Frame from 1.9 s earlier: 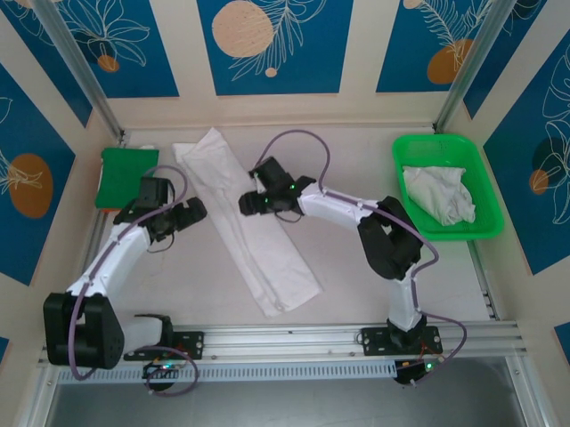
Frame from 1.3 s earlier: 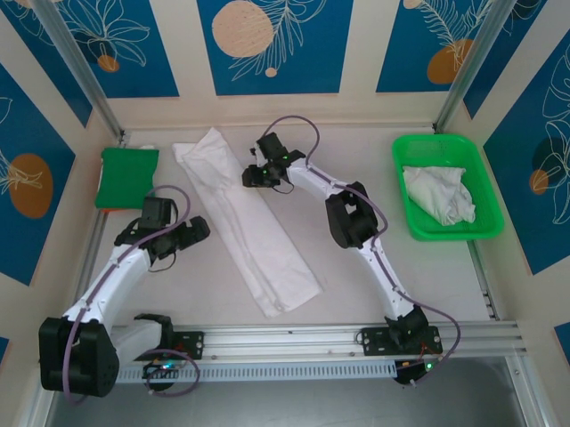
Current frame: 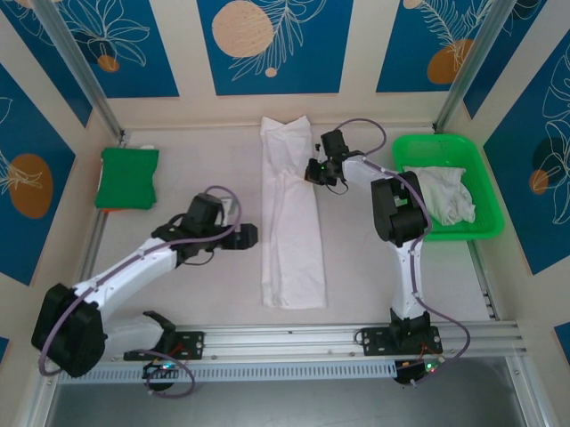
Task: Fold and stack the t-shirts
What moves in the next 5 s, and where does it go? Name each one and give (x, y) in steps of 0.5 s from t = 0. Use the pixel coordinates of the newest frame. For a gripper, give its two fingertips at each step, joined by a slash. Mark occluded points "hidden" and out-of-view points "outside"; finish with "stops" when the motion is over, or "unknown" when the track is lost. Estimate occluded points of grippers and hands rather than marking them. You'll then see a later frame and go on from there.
white t-shirt: (291, 215) (291, 215) (291, 215) (291, 217) (291, 217) (291, 217) (291, 217) (291, 218) (290, 216) (290, 205) (290, 197)
robot's left gripper: (229, 235)/(254, 235) (282, 258)/(297, 264) (266, 269)/(282, 273) (249, 263)/(269, 266) (211, 240)/(238, 233) (207, 236)/(231, 224) (210, 237)/(233, 225) (210, 237)/(233, 226) (212, 238)/(235, 227) (215, 225)/(237, 214) (219, 218)/(241, 207)
robot's right gripper: (306, 178)/(307, 178) (307, 179)/(307, 179) (307, 179)/(308, 179) (305, 170)/(314, 172) (286, 205)/(312, 191) (284, 300)/(287, 272) (292, 312)/(291, 289) (292, 308)/(291, 299) (296, 303)/(296, 302) (295, 272)/(295, 271) (287, 225)/(287, 224)

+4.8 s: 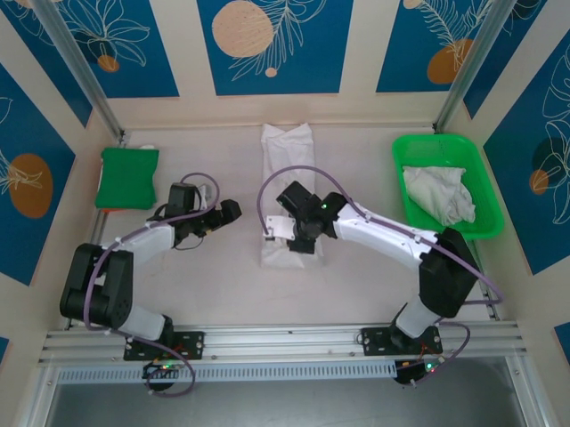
white t-shirt: (290, 199) (289, 194) (289, 191) (289, 188) (289, 188) (289, 188) (289, 188) (287, 209) (284, 224) stops
robot's left gripper: (218, 223)/(239, 211) (220, 213)/(242, 203) (221, 213)/(243, 203) (221, 213)/(243, 203) (222, 215)/(243, 205) (233, 216)/(253, 209) (271, 208)/(281, 205) (266, 233)/(276, 230) (257, 241)/(274, 238) (217, 217)/(239, 207) (222, 223)/(243, 213)
robot's right gripper: (292, 241)/(292, 240) (286, 212)/(286, 211) (288, 206)/(288, 205) (287, 201)/(287, 200) (284, 208)/(288, 185) (283, 199)/(297, 180) (293, 206)/(302, 204) (304, 240)/(311, 239) (302, 246)/(319, 239) (288, 282)/(290, 257) (290, 294)/(287, 277)

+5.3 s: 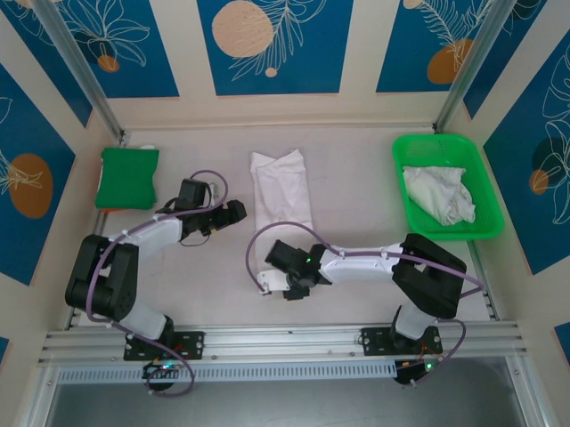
white t-shirt: (284, 224) (285, 226) (288, 233) (288, 235) (289, 236) (287, 239) (285, 234) (283, 227) (282, 220) (283, 215) (283, 213)
robot's left gripper: (222, 223)/(244, 213) (226, 221)/(247, 211) (248, 214)/(258, 209) (257, 201)/(264, 197) (263, 200)/(263, 200) (261, 214)/(261, 214) stops
robot's right gripper: (289, 290)/(287, 280) (291, 288)/(291, 287) (291, 290)/(291, 289) (294, 293)/(294, 292) (296, 295)/(296, 294) (290, 288)/(290, 287) (283, 241)/(283, 240) (280, 214)/(280, 214) (277, 192)/(277, 191) (277, 179)/(277, 178) (276, 181)/(276, 180)

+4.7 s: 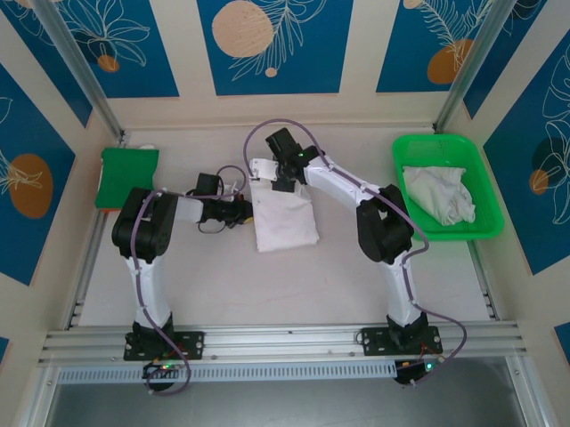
white t-shirt: (283, 213) (283, 212) (283, 212) (283, 212) (283, 212) (283, 212) (277, 211) (269, 211) (267, 212) stops
robot's left gripper: (260, 215)/(260, 215) (260, 215)/(260, 215) (259, 215)/(259, 215) (248, 218)/(253, 214) (230, 222)/(245, 213) (259, 228)/(266, 223) (263, 222)/(263, 222) (239, 230)/(250, 222) (233, 194)/(246, 189) (236, 191)/(238, 190) (230, 192)/(240, 189)
robot's right gripper: (277, 177)/(277, 177) (275, 181)/(275, 180) (273, 186)/(275, 171) (279, 172)/(295, 148) (298, 177)/(319, 172) (294, 193)/(308, 195) (290, 190)/(300, 193) (285, 195)/(303, 198) (276, 183)/(289, 184) (286, 182)/(297, 184) (291, 185)/(299, 188)

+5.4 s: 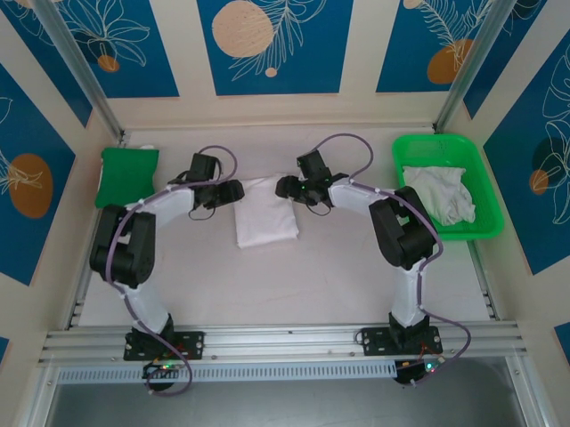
white t-shirt: (265, 210) (263, 210) (262, 209) (260, 209) (259, 206) (240, 205) (216, 204) (171, 182) (143, 163) (134, 157) (128, 157)
robot's left gripper: (223, 198)/(240, 193) (231, 219)/(244, 211) (237, 218)/(246, 211) (242, 215)/(250, 209) (249, 208)/(250, 207) (238, 212)/(240, 211) (203, 202)/(205, 202) (161, 175)/(163, 175) (135, 154)/(137, 154) (116, 144)/(119, 145) (119, 149)/(121, 149)
robot's right gripper: (280, 191)/(297, 195) (275, 203)/(284, 206) (272, 205)/(280, 207) (271, 204)/(278, 207) (269, 204)/(277, 207) (265, 206)/(285, 210) (247, 216)/(267, 206) (221, 224)/(237, 207) (218, 226)/(233, 208) stops

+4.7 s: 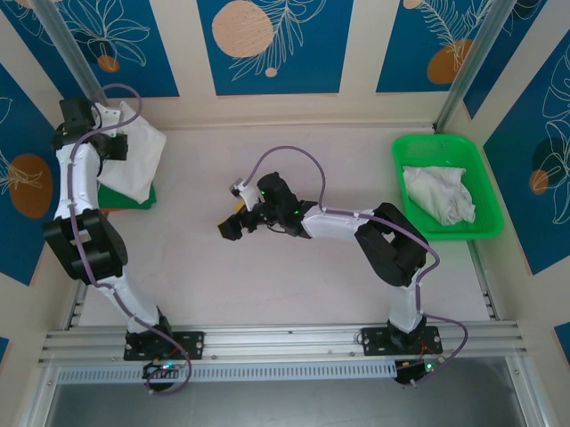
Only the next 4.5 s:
white t-shirt: (130, 155) (127, 159) (126, 166) (126, 172) stops
robot's left gripper: (119, 147)/(122, 147) (116, 153)/(118, 153) (109, 162)/(111, 162) (101, 171)/(117, 170) (81, 154)/(115, 150) (104, 168)/(131, 157) (103, 172)/(127, 158) (96, 163)/(125, 150) (153, 207)/(184, 204) (159, 209)/(188, 206)
robot's right gripper: (218, 227)/(234, 210) (219, 228)/(235, 211) (217, 227)/(234, 210) (218, 229)/(235, 212) (218, 229)/(234, 212) (218, 228)/(235, 213) (218, 229)/(235, 213) (235, 214)/(254, 200) (302, 198)/(328, 188) (367, 192)/(398, 194)

